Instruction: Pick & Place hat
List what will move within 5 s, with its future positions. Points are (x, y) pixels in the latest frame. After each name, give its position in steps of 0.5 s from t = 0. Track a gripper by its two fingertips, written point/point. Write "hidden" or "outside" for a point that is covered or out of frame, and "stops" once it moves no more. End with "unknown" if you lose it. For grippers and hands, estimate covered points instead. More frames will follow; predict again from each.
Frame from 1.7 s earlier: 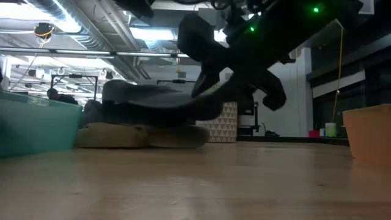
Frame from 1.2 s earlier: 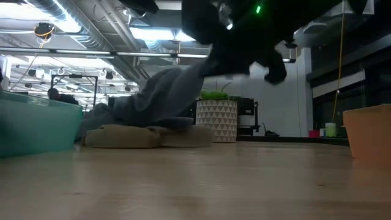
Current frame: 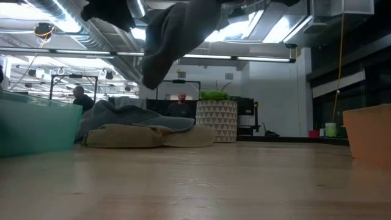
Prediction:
dark gray cap: (181, 38) (172, 30) (164, 27) (156, 26) (149, 26) (119, 24) (84, 22) (111, 30) (122, 40) (136, 50) (141, 45)
robot's left gripper: (131, 33)/(134, 30) (134, 43)/(143, 36) (132, 47)/(139, 33) (141, 40)/(144, 27) (135, 29)/(135, 28) outside outside outside outside (147, 4)/(147, 4) outside
robot's right gripper: outside outside outside outside outside outside (183, 13)/(184, 14) (176, 17)/(181, 23) outside outside outside

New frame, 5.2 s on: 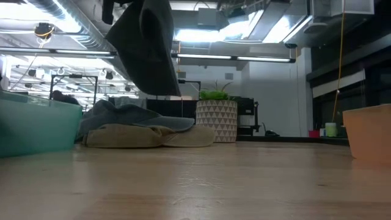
dark gray cap: (143, 43) (150, 43) (158, 43) (167, 38) (232, 14) (330, 11) (380, 18) hidden hidden (385, 24) (381, 28)
robot's right gripper: outside (155, 6)/(171, 10) (166, 4)/(167, 4) outside outside outside outside outside outside outside outside

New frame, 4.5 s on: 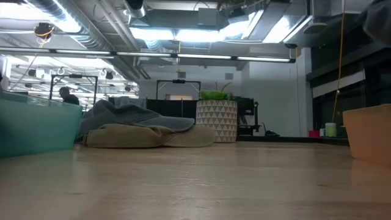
dark gray cap: (385, 24) (381, 28) (377, 32) (384, 36) hidden hidden hidden hidden hidden (353, 57) (327, 56)
orange plastic bin: (374, 133) (373, 133) (372, 133) (372, 133) (372, 133) (372, 133) (372, 133) (372, 133) (366, 134) (338, 134) (322, 134)
robot's right gripper: outside outside outside outside outside outside (323, 17)/(323, 17) outside (371, 130)/(371, 130) (276, 123)/(276, 123) (214, 75)/(214, 76)

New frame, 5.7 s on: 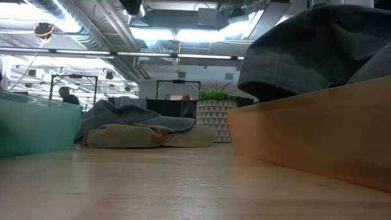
dark gray cap: (324, 56) (324, 56) (324, 56) (324, 56) (324, 56) (324, 58) (324, 58) (324, 58) (318, 47) (333, 49) (347, 55)
robot's right gripper: outside outside outside outside outside/(289, 4) (296, 13)/(285, 15) outside/(310, 4) (331, 29)/(326, 33) (302, 21)/(302, 21) (319, 18)/(319, 17) (355, 23)/(354, 23)

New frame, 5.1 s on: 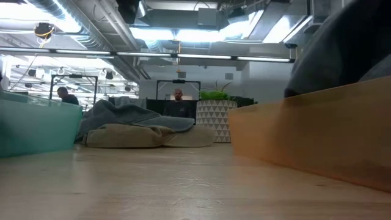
blue-gray cap: (131, 119) (131, 119) (131, 119) (131, 119) (131, 119) (131, 119) (131, 119) (129, 118) (124, 117) (119, 117) (113, 116)
tan cap: (148, 136) (148, 136) (148, 136) (148, 136) (148, 136) (148, 136) (148, 136) (147, 136) (142, 136) (137, 136) (131, 134)
robot's left gripper: outside outside outside outside (161, 53)/(158, 49) (139, 59)/(135, 57) (125, 52)/(120, 50) (134, 56)/(132, 55) (136, 59)/(134, 58) stops
robot's right gripper: (374, 24)/(373, 24) outside outside outside (220, 15)/(235, 19) (185, 68)/(203, 68) (179, 97)/(192, 95) (168, 116)/(181, 118) (181, 116)/(194, 122) (174, 108)/(186, 117) (173, 108)/(186, 119)

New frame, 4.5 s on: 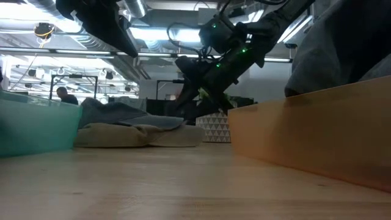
blue-gray cap: (119, 117) (113, 116) (106, 116) (101, 116) (103, 114) (127, 103) (156, 79) (174, 55) (169, 46) (162, 36) (164, 39)
tan cap: (137, 136) (131, 134) (124, 134) (119, 134) (116, 134) (141, 134) (155, 134) (159, 133) stops
robot's left gripper: (136, 59)/(134, 58) (136, 58)/(134, 57) (136, 58)/(134, 57) (136, 58)/(135, 57) (136, 58)/(135, 57) (136, 41)/(136, 40) (133, 37)/(134, 35) (126, 59)/(134, 52) (132, 68)/(146, 57) (144, 62)/(157, 49) (150, 53)/(151, 52)
robot's right gripper: (174, 108)/(186, 117) (173, 108)/(186, 119) (160, 108)/(171, 121) (147, 111)/(156, 121) (136, 99)/(137, 99) (156, 74)/(157, 74) (191, 27)/(191, 27) (211, 13)/(211, 13) (207, 3)/(207, 3) outside outside

